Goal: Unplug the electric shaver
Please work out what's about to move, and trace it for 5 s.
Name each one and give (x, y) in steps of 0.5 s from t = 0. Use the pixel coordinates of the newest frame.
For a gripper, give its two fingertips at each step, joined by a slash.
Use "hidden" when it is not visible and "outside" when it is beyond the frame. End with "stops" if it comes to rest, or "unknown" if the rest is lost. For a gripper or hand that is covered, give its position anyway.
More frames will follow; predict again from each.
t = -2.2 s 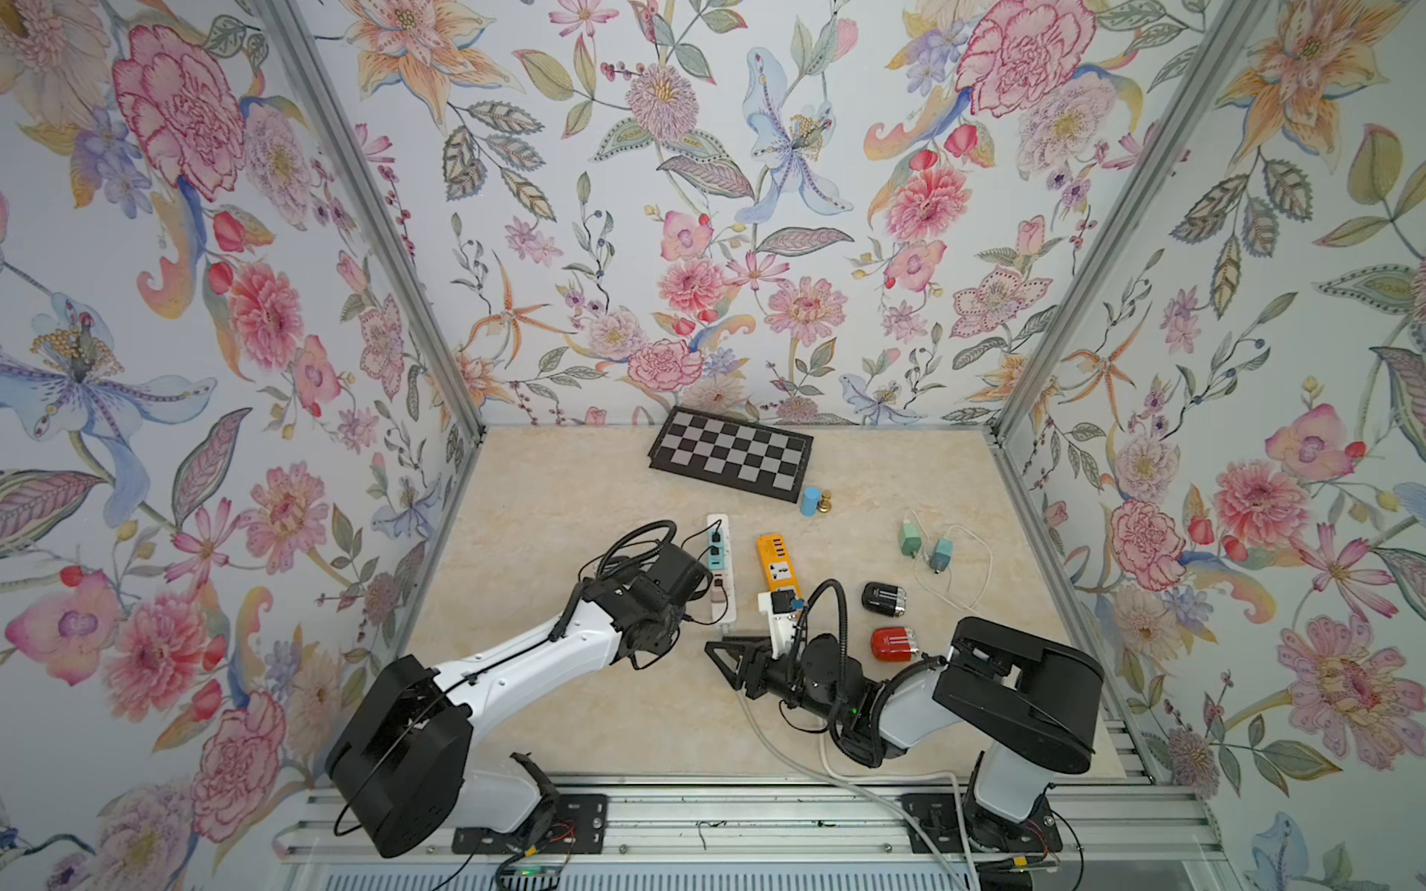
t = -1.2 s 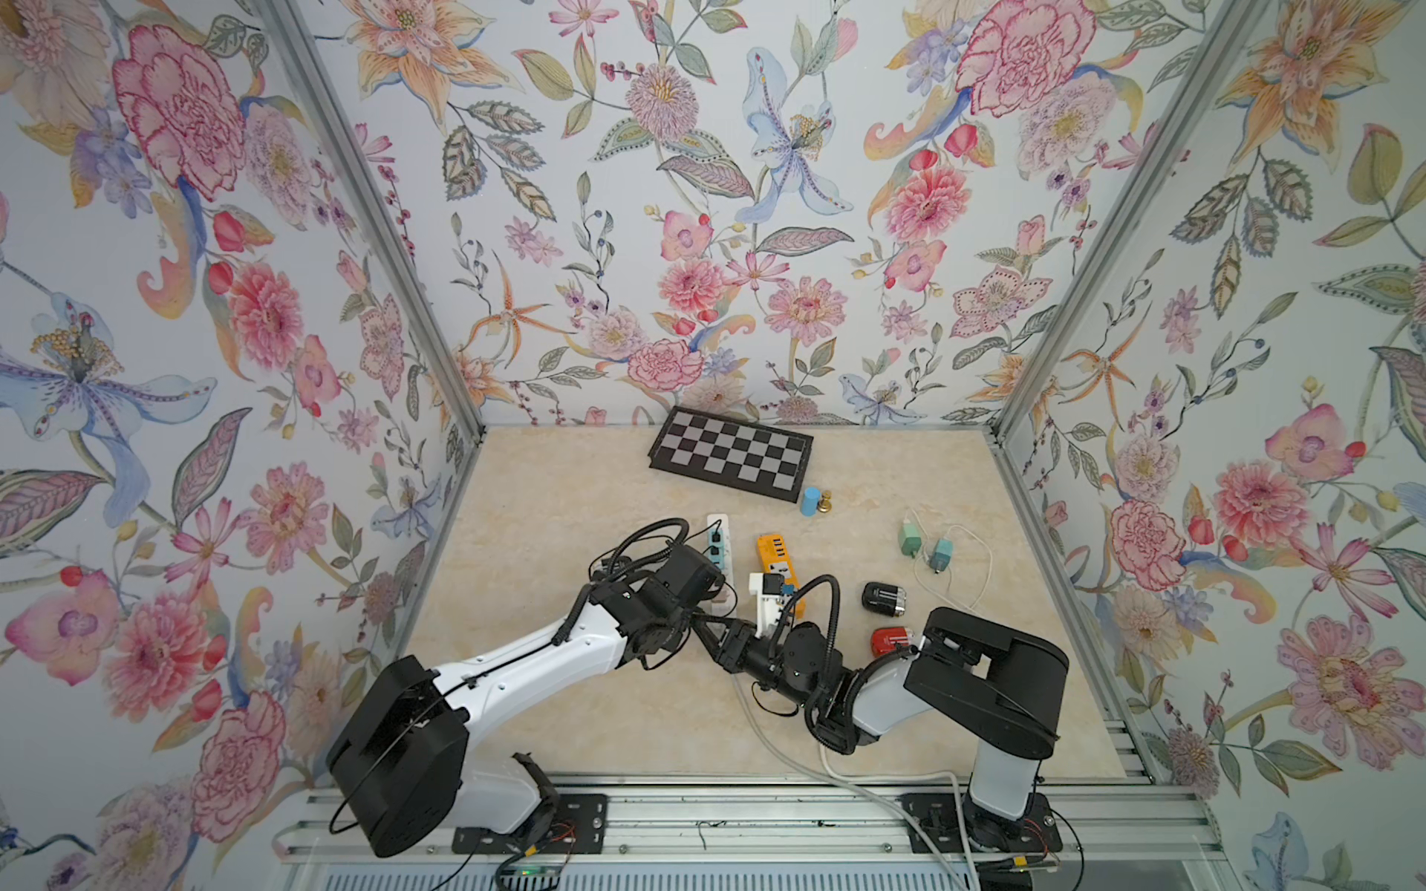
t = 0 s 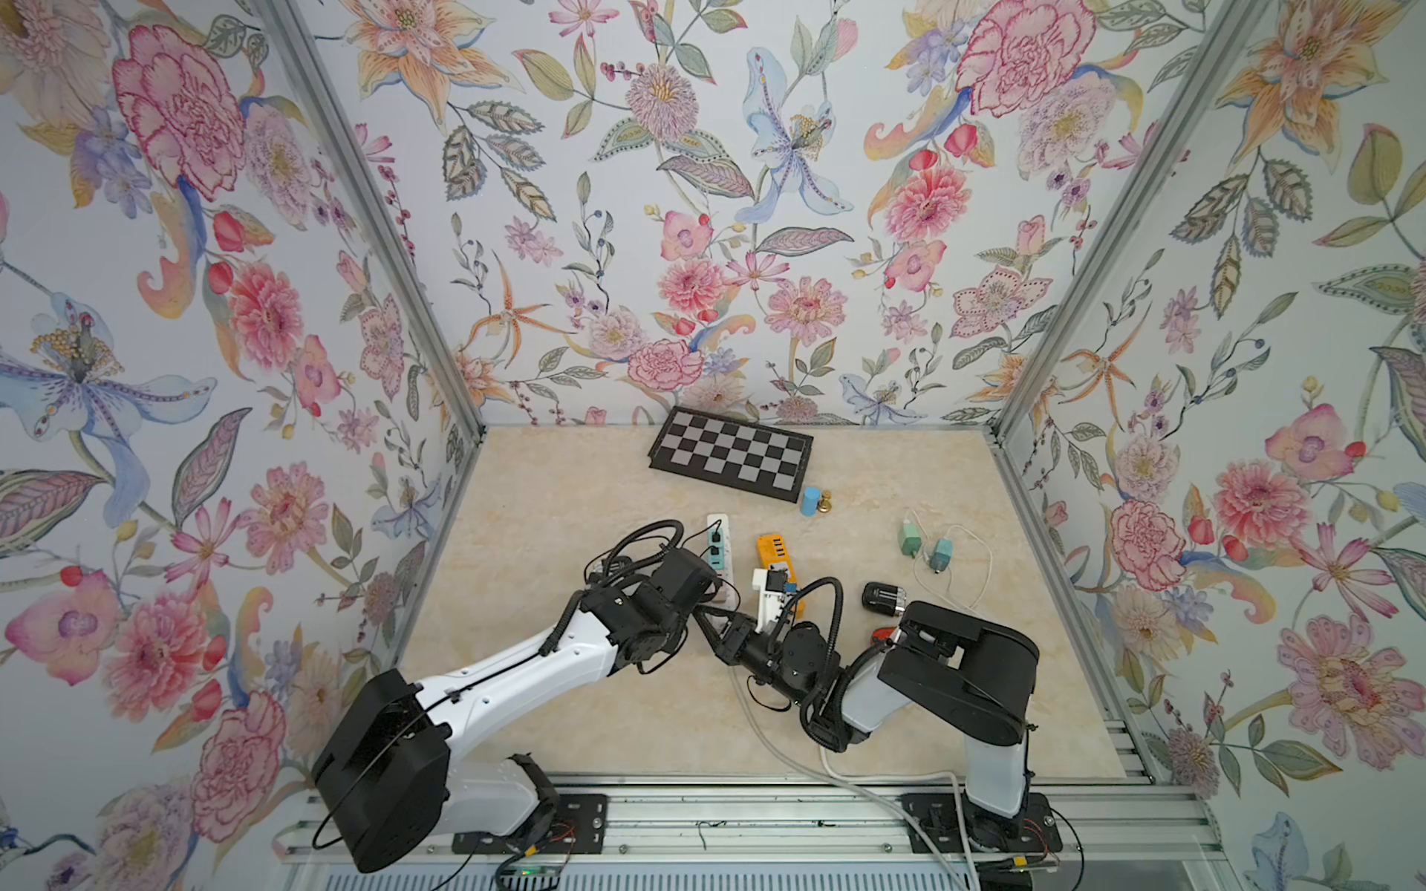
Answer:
robot's right gripper: (694, 607)/(698, 608) (697, 608)/(697, 609) (695, 609)/(696, 609) (701, 610)/(702, 610) (706, 606)/(706, 606) (699, 610)/(706, 612) (719, 600)/(727, 602) (744, 604)/(755, 601) stops

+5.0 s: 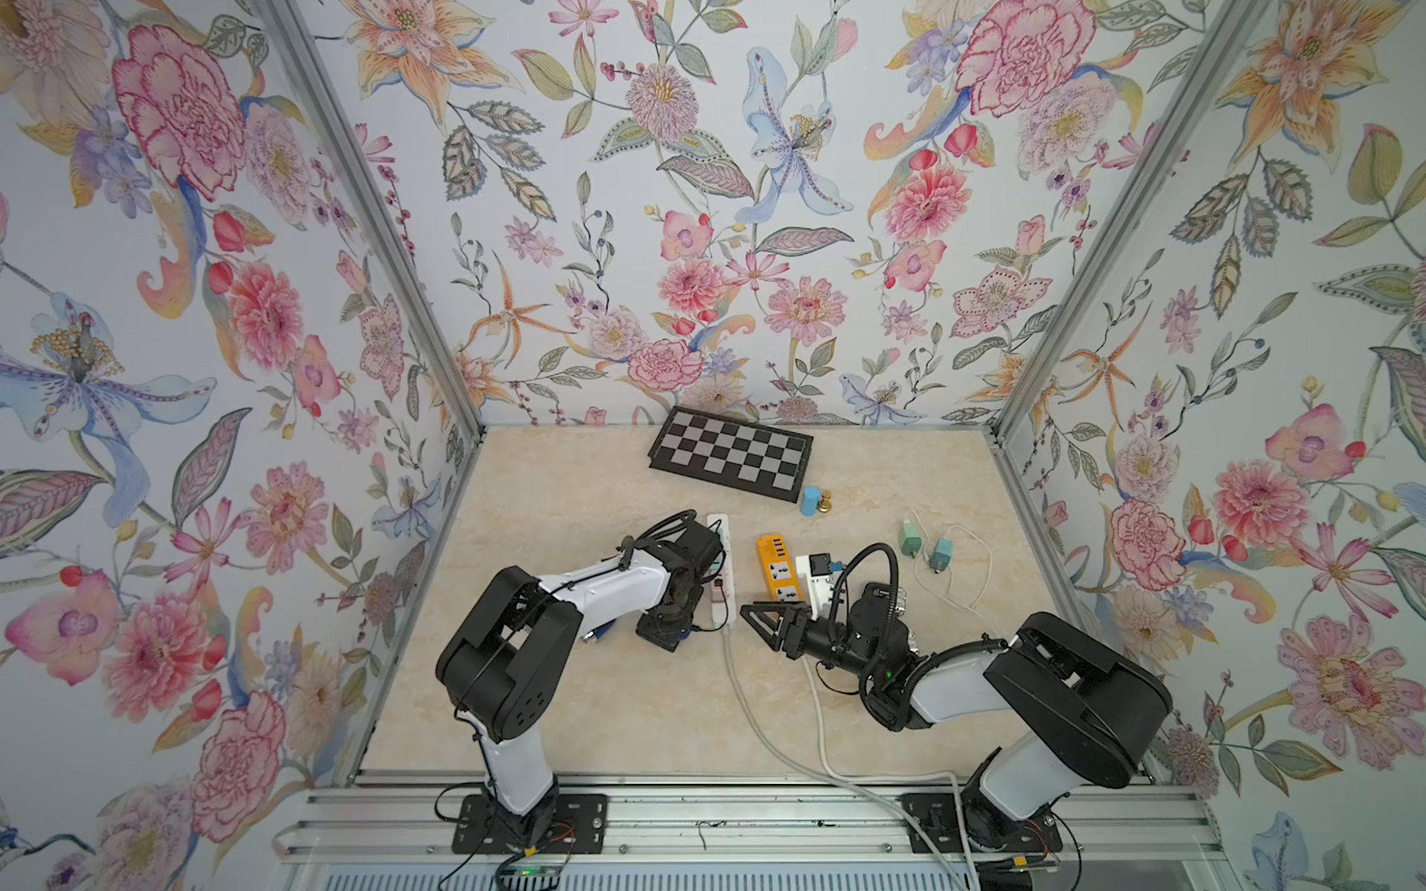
robot's right gripper: (742, 610)/(752, 607) (727, 623)/(738, 620) (722, 652)/(735, 654) (701, 643)/(712, 645) (696, 620)/(704, 625) (692, 613)/(696, 618) (693, 611)/(694, 613) (693, 611)/(694, 612) (707, 611)/(707, 613) stops

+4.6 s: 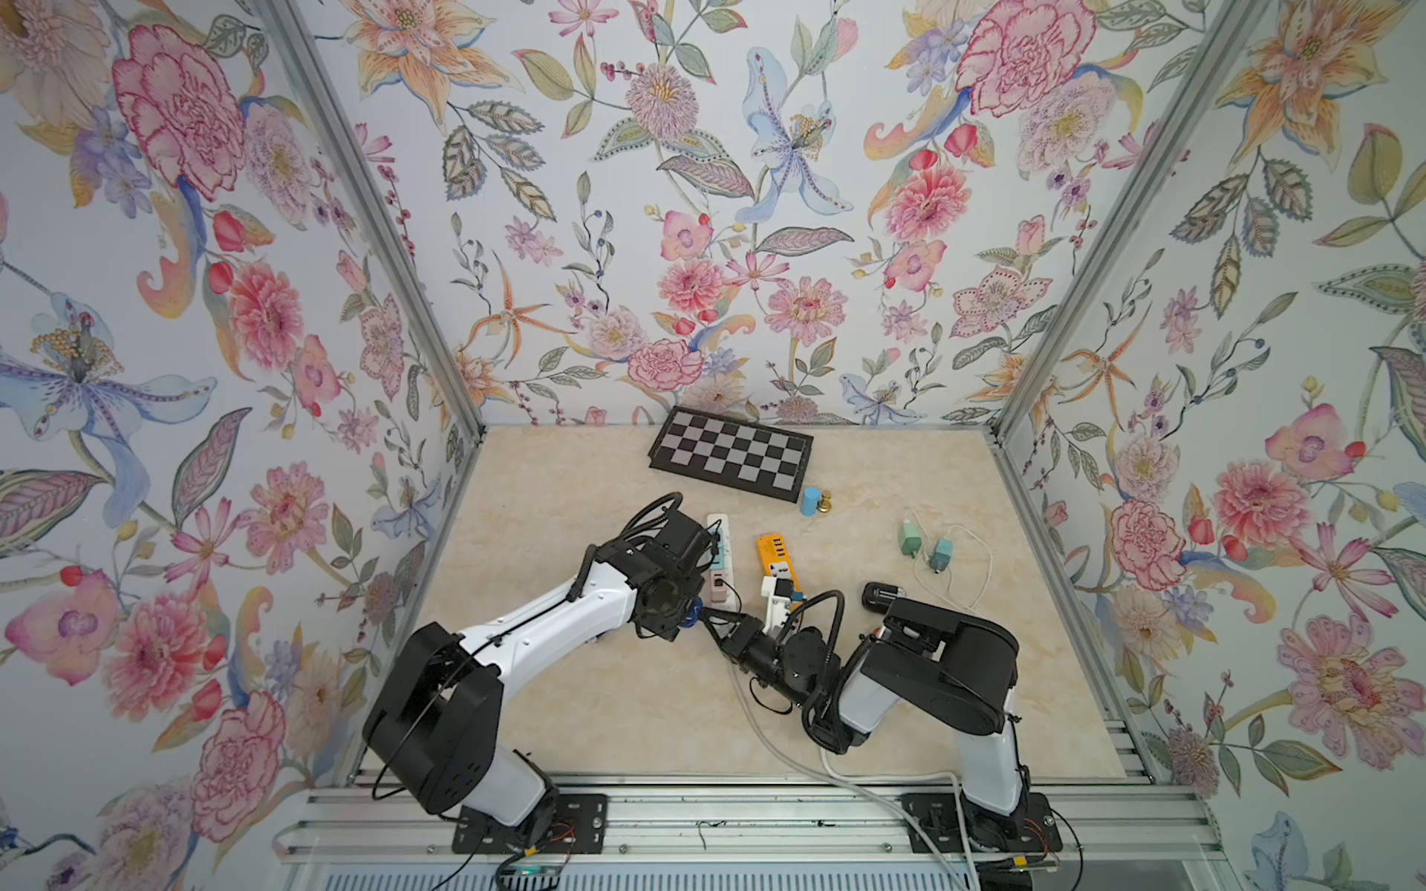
blue electric shaver: (677, 613) (666, 606) (657, 606) hidden hidden (706, 588) (798, 610) (871, 633) hidden hidden hidden
robot's left gripper: (671, 622)/(687, 590) (659, 616)/(675, 585) (645, 616)/(665, 586) (638, 617)/(662, 589) (636, 612)/(665, 590) (688, 582)/(722, 572) (814, 573)/(848, 586) (863, 615)/(889, 642) (876, 639)/(898, 670) (890, 677)/(908, 712) (886, 666)/(911, 713)
robot's right gripper: (703, 611)/(703, 612) (707, 609)/(708, 610) (698, 627)/(699, 628) (678, 659)/(689, 662) (681, 664)/(703, 654) (810, 601)/(841, 597) (939, 565)/(975, 578) (962, 560)/(1003, 575) (980, 565)/(1020, 585) (991, 568)/(1034, 589) (991, 570)/(1035, 591)

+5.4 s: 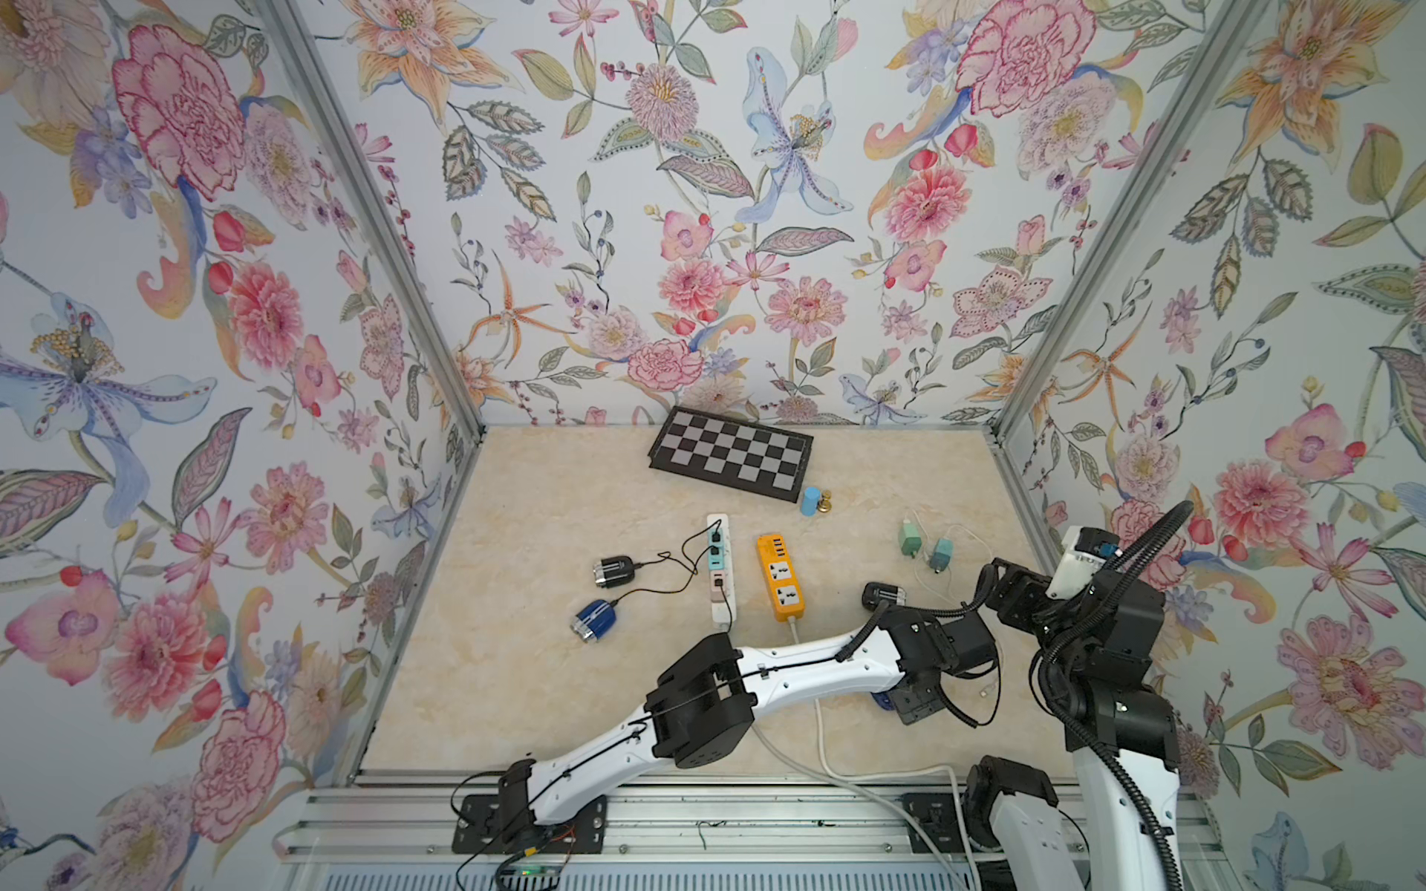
black charging cable: (720, 624) (720, 624) (721, 624) (728, 627) (739, 629) (740, 628) (746, 632) stops
robot's left gripper: (885, 647)/(914, 700) (845, 552)/(887, 596) (697, 459)/(747, 465) (656, 472)/(702, 467) (666, 481)/(709, 473) (669, 498)/(711, 488) (679, 536)/(720, 524) (677, 549)/(712, 535) stops
robot's right gripper: (993, 563)/(1040, 580) (960, 546)/(1004, 553) (790, 608)/(832, 590) (705, 595)/(746, 577) (699, 582)/(731, 570) (703, 586)/(723, 579) (704, 593)/(719, 587) stops

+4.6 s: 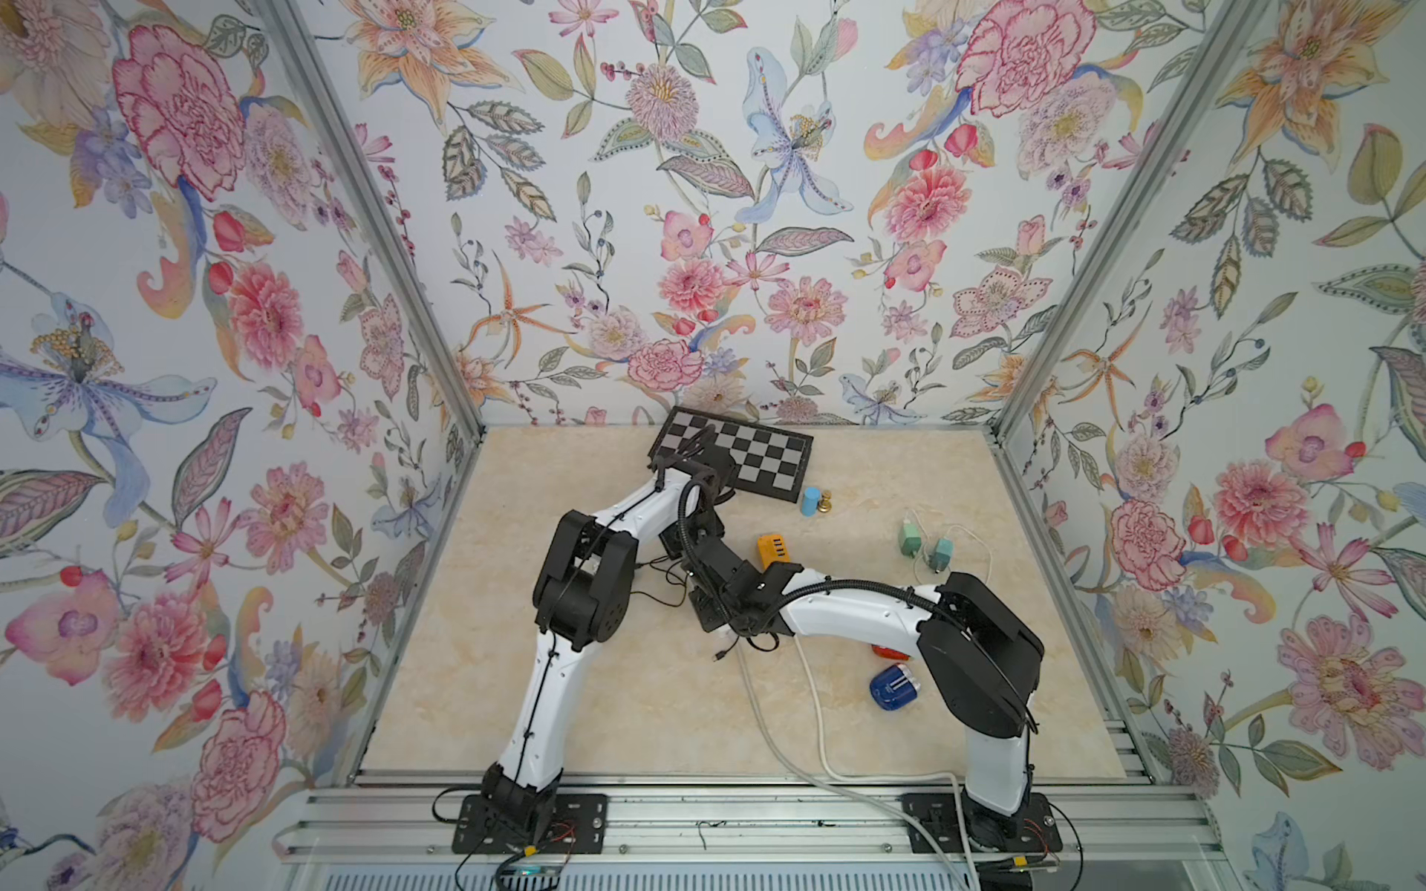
robot's left gripper: (677, 555)/(705, 542) (674, 555)/(711, 536) (669, 532)/(707, 511) (666, 555)/(701, 537) (671, 551)/(690, 541) stops

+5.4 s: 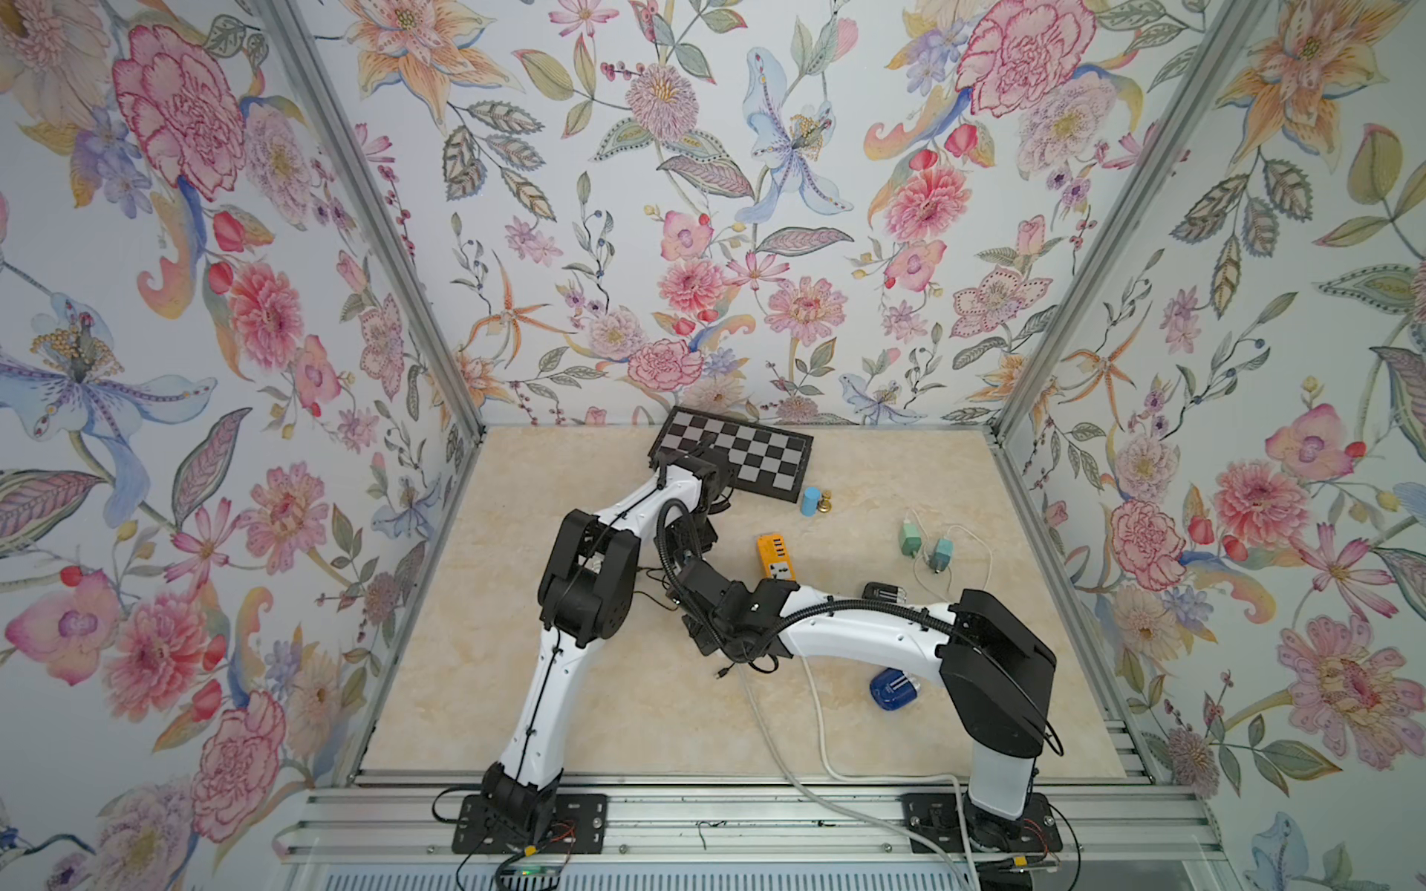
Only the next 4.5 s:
pink charger plug: hidden hidden hidden (766, 588) (886, 541) (990, 542) (983, 555) (965, 557) stops
black charging cable: (749, 655) (764, 636) (780, 637) (816, 635) (928, 605) (1003, 591) (996, 593) (974, 601) stops
robot's left gripper: (670, 565)/(689, 558) (670, 562)/(689, 555) (672, 558)/(691, 551) (668, 554)/(695, 545) (650, 536)/(697, 522) (645, 496)/(695, 480) (634, 473)/(688, 455) (635, 474)/(689, 457) (636, 482)/(689, 467) (630, 504)/(684, 492)
robot's right gripper: (699, 615)/(712, 606) (706, 609)/(719, 603) (680, 604)/(692, 597) (759, 580)/(772, 574) (893, 527)/(907, 530) (1007, 537)/(1021, 545) (989, 546)/(1000, 555) (973, 550)/(979, 561) (964, 550)/(983, 576) (970, 540)/(999, 567)

